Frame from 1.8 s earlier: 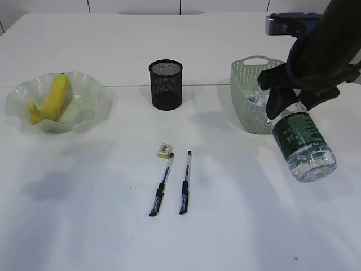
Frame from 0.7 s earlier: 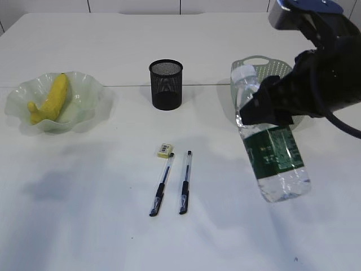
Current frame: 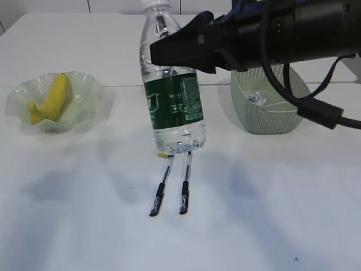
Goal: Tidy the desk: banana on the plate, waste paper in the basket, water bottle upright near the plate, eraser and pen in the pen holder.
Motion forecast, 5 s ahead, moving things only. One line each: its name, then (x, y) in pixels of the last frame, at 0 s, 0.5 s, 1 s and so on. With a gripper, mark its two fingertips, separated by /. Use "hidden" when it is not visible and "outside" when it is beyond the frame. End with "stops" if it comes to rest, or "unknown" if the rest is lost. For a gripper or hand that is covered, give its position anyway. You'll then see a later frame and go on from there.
clear water bottle with green label: (170, 79) (148, 60) (151, 58) (153, 56) (155, 55) (157, 54) (151, 54) (144, 54) (137, 54) (132, 55) (126, 56)
robot's left gripper: outside outside outside outside/(19, 43) (5, 42)/(28, 44) (88, 57)/(103, 62) (129, 82)/(139, 88) (138, 74)/(145, 73) (146, 77)/(153, 77) (147, 76)/(152, 76) (145, 70)/(151, 67)
robot's right gripper: (151, 56)/(168, 55) (127, 26)/(143, 25) (128, 26)/(144, 25) (132, 24)/(149, 23) (133, 25)/(149, 22) (134, 24)/(151, 21) (134, 25)/(150, 21) (123, 19)/(139, 17) (103, 16)/(119, 15) (99, 17)/(116, 16) (99, 16)/(116, 15)

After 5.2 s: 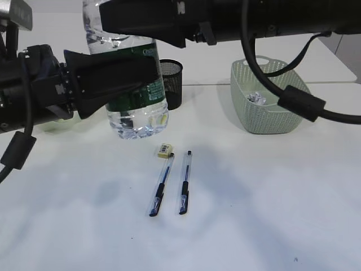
clear water bottle with green label: (124, 56) (125, 58) (124, 59) (109, 57) (85, 57) (73, 66) (66, 62) (67, 61) (75, 76) (84, 95) (94, 107)
robot's left gripper: (145, 68)/(150, 65) (145, 65)/(148, 62) (145, 64)/(149, 64) (132, 70)/(136, 73) (100, 64)/(107, 65) (89, 77)/(97, 81) (79, 65)/(90, 71) (78, 61)/(91, 69) (85, 92)/(98, 99) (94, 103)/(106, 110) (112, 117)/(123, 124)
robot's right gripper: (99, 17)/(116, 16) (100, 21)/(117, 18) (101, 22)/(118, 19) (105, 43)/(127, 38) (129, 94)/(147, 84) (203, 144)/(223, 132) (255, 144)/(278, 130) stops

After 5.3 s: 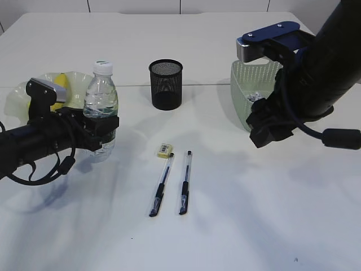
clear water bottle with green label: (101, 113) (97, 116) (96, 116) (96, 117) (94, 119) (91, 124) stops
robot's left gripper: (110, 113)/(123, 119) (104, 119)/(118, 124) (104, 119)/(118, 124) (104, 119)/(119, 124) (103, 119)/(121, 126) (103, 111)/(124, 119) (95, 96)/(116, 105) (83, 71)/(107, 81) (41, 43)/(71, 51) outside/(20, 61) outside

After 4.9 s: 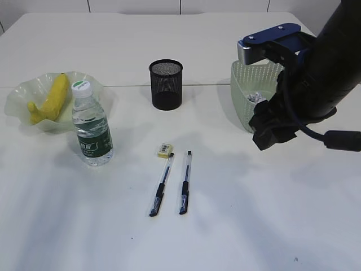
robot's right gripper: (261, 146)/(284, 132) (261, 135)/(284, 120) (225, 100)/(246, 87) (184, 118)/(200, 104) (152, 131)/(168, 119) (152, 143)/(167, 130) (157, 151)/(169, 137) (159, 151)/(168, 135) (166, 149)/(172, 132) (161, 150)/(166, 133) (159, 154)/(165, 137)

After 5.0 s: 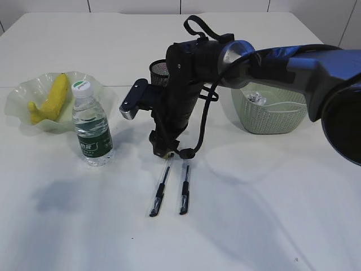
small yellow eraser: (165, 150) (165, 150) hidden hidden (165, 153) (166, 155) (162, 142) (154, 115) (167, 95) (168, 79) (166, 63)
robot's right gripper: (159, 155)/(165, 138) (158, 153)/(164, 137) (158, 160)/(164, 144) (158, 160)/(163, 145) (158, 157)/(161, 148) (160, 158)/(163, 150) (157, 152)/(160, 144) (149, 115)/(152, 108) (164, 96)/(168, 89) (160, 70)/(165, 64) (164, 47)/(170, 43)

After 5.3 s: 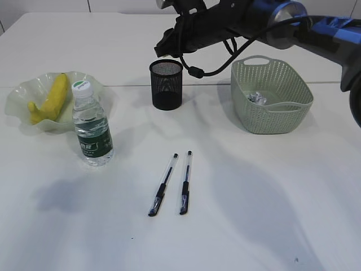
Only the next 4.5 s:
small yellow eraser: (164, 54) hidden hidden hidden hidden (164, 74) (167, 94) stops
robot's right gripper: (161, 50)/(167, 46) (158, 50)/(165, 47) (158, 45)/(165, 43) (158, 44)/(165, 42) (157, 45)/(167, 41) (156, 45)/(168, 40) (155, 44)/(168, 40) (155, 46)/(167, 41) (179, 61)/(193, 58) (200, 64)/(216, 62)

